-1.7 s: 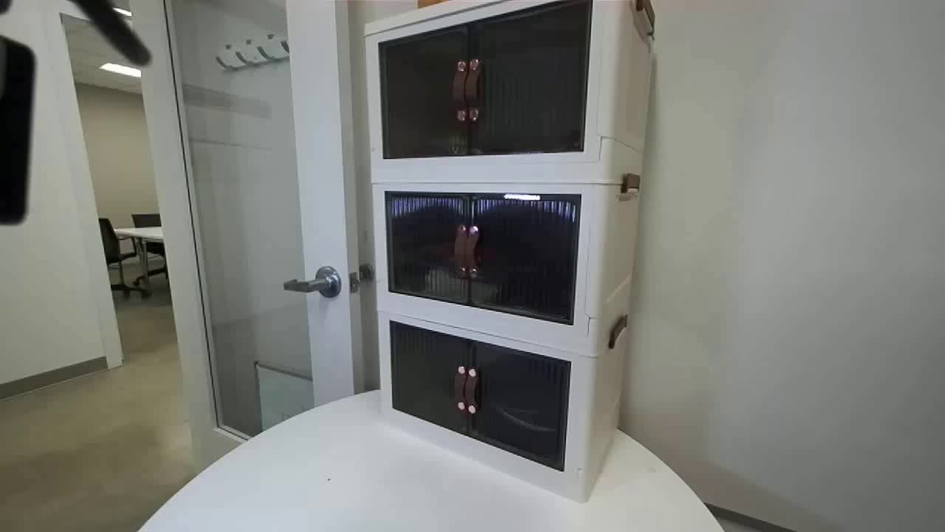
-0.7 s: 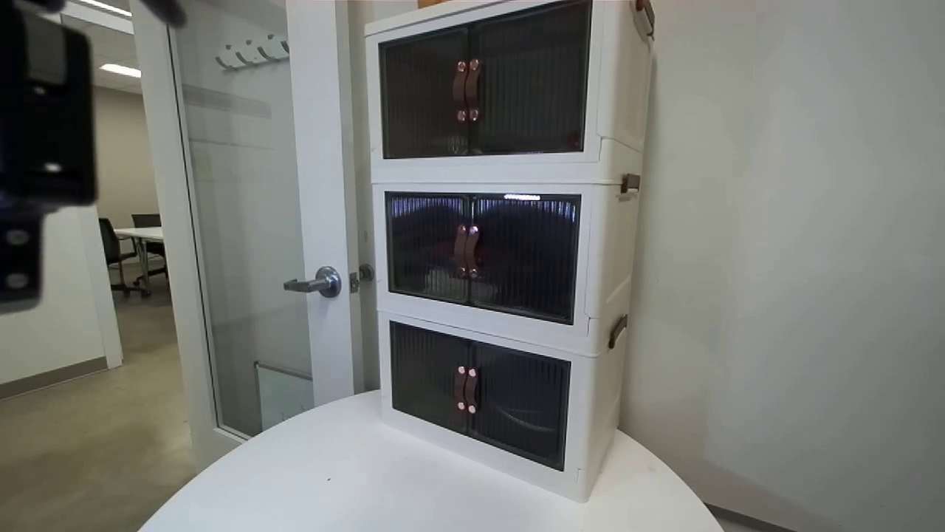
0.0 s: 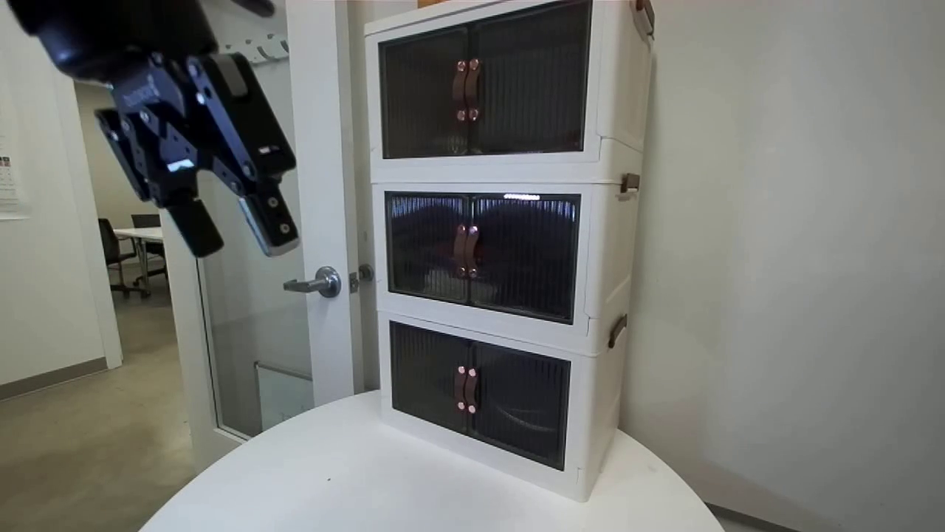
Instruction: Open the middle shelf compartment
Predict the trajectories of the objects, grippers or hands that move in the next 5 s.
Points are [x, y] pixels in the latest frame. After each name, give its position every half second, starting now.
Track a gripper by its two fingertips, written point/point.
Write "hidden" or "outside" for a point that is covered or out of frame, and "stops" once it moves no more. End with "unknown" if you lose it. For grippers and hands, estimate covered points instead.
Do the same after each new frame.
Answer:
gripper: [284, 249]/[215, 252] [341, 240]/[298, 249] [438, 297]/[404, 283] [450, 304]/[416, 286] [442, 284]/[416, 268] [426, 243]/[414, 231] [425, 237]/[415, 227] [427, 240]/[419, 227] [433, 243]/[423, 233] [447, 248]/[437, 242] [455, 248]/[443, 244]

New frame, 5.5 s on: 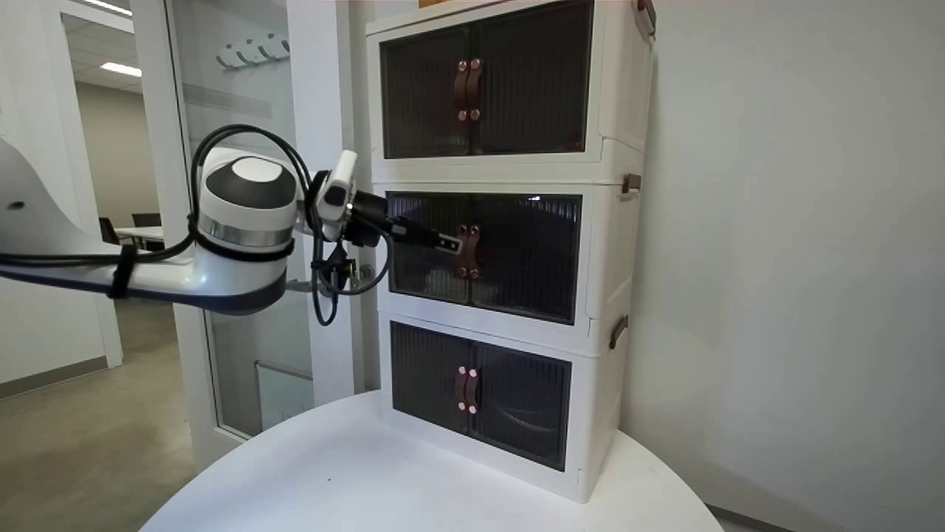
gripper: [457, 248]/[445, 244] [466, 263]/[451, 256] [458, 262]/[439, 254] [457, 247]/[438, 241] [463, 246]/[444, 242] [469, 247]/[452, 245] [474, 262]/[460, 260] [470, 263]/[456, 262] [470, 283]/[457, 281] [481, 288]/[469, 284] [460, 256]/[448, 253]

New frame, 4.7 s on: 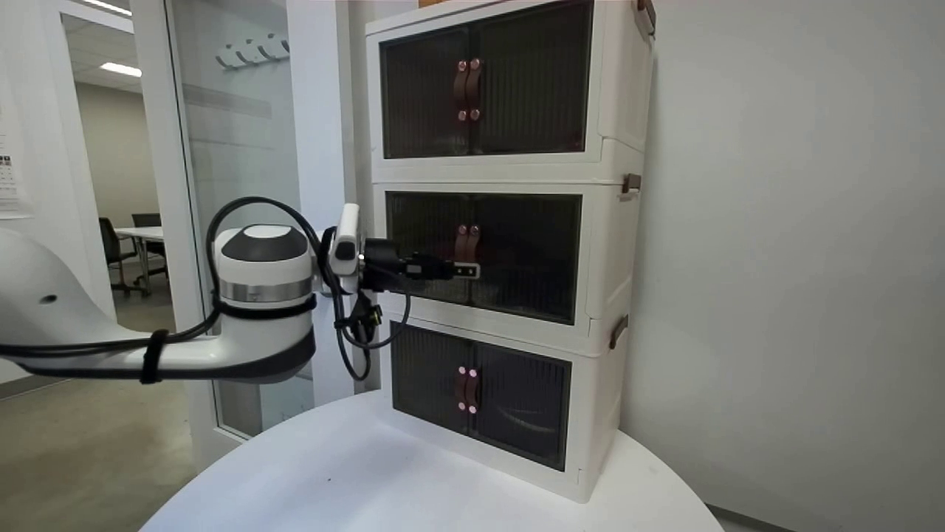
gripper: [475, 275]/[464, 272] [456, 251]/[443, 248] [467, 245]/[454, 242] [472, 265]/[458, 260] [473, 259]/[462, 257] [453, 262]/[453, 260] [442, 261]/[428, 254] [413, 241]/[393, 228] [412, 222]/[384, 208] [414, 207]/[389, 184] [408, 204]/[406, 177]

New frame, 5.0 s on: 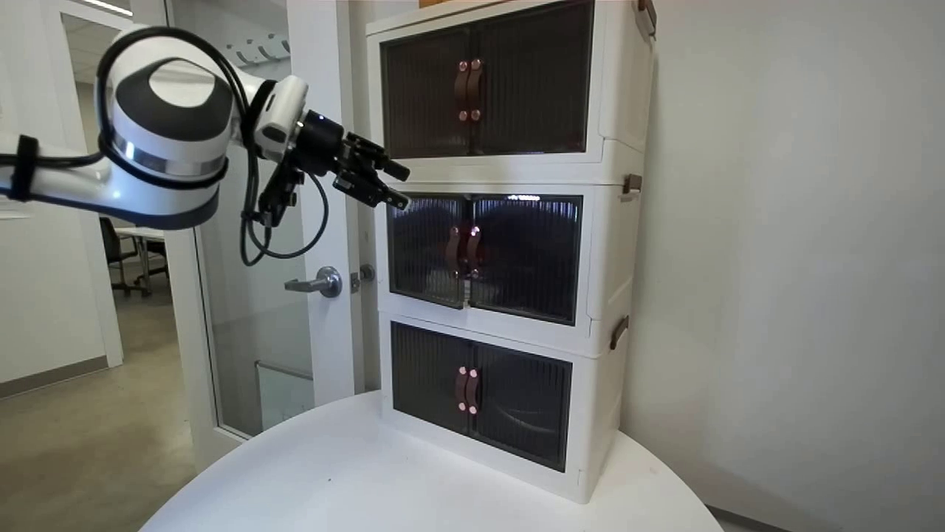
dark ribbed cabinet door with brown handle: [425, 247] [425, 247] [425, 247] [425, 247] [425, 247] [417, 248] [405, 250] [397, 252] [392, 252] stops
gripper: [408, 204]/[406, 177] [407, 203]/[427, 173] [438, 208]/[459, 168] [447, 213]/[461, 171] [444, 233]/[462, 193] [441, 243]/[459, 204] [414, 247]/[429, 210] [396, 243]/[408, 208] [377, 231]/[402, 202] [337, 191]/[382, 175] [327, 187]/[383, 175]

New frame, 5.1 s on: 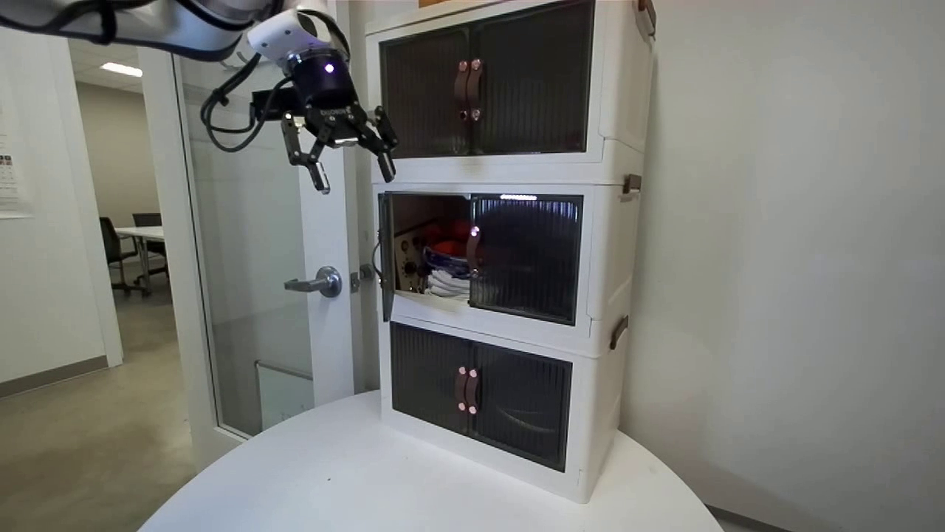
dark ribbed cabinet door with brown handle: [385, 253] [385, 253] [385, 253] [385, 253] [385, 253] [385, 253] [385, 253] [377, 253] [368, 253] stops
gripper: [330, 193]/[389, 181] [350, 198]/[408, 181] [362, 204]/[410, 182] [354, 217]/[400, 197] [332, 203]/[375, 184] [343, 203]/[386, 184] [356, 219]/[400, 201] [328, 227]/[370, 209] [328, 226]/[369, 207] [334, 217]/[373, 197] [337, 165]/[375, 143]

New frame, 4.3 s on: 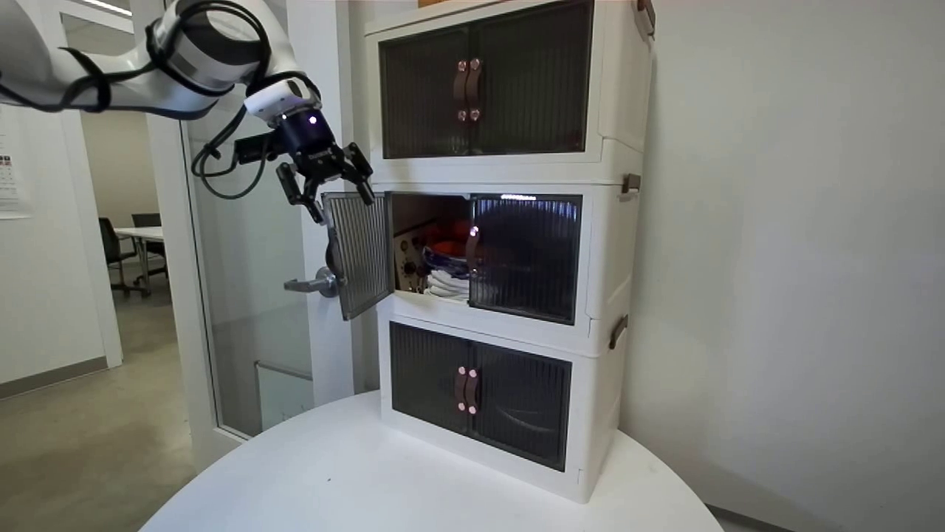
gripper: [329, 225]/[370, 206] [338, 194]/[376, 172] [342, 132]/[376, 111] [397, 137]/[418, 123] [471, 146]/[466, 135] [475, 180]/[456, 167] [446, 256]/[417, 245] [446, 260]/[412, 252] [445, 261]/[411, 253] [444, 262]/[410, 254] [436, 266]/[391, 264]

